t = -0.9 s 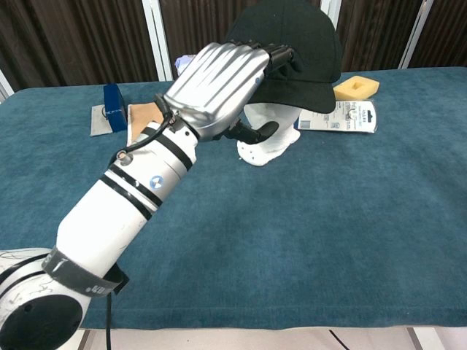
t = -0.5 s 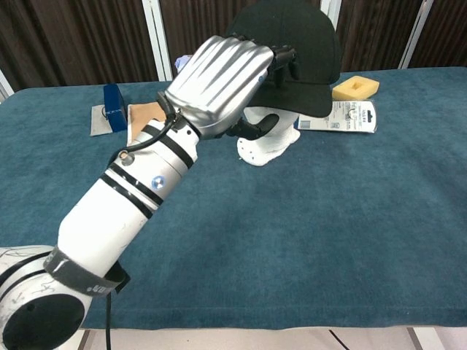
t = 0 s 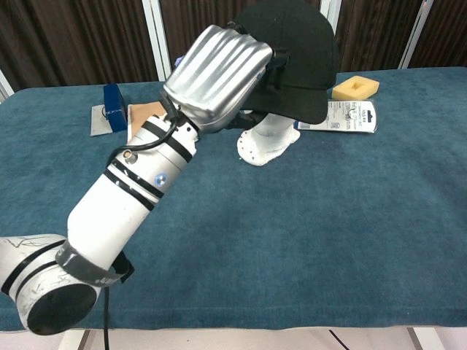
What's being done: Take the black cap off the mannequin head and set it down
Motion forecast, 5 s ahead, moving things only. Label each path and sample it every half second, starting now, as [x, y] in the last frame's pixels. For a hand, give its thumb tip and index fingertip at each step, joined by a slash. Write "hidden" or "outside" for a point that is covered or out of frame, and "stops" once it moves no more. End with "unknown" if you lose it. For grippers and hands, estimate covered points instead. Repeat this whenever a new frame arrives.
black cap: [282, 60] [285, 56] [285, 41] [282, 15] [264, 0] [193, 0] [128, 35] [114, 103] [117, 150] [110, 171] [110, 171]
five-fingered robot hand: [271, 108]/[279, 87] [277, 106]/[271, 93] [277, 89]/[271, 77] [269, 55]/[262, 44] [245, 13]/[238, 1] outside [83, 85]/[77, 67] [87, 136]/[89, 102] [90, 204]/[103, 149] [34, 271]/[85, 192] outside

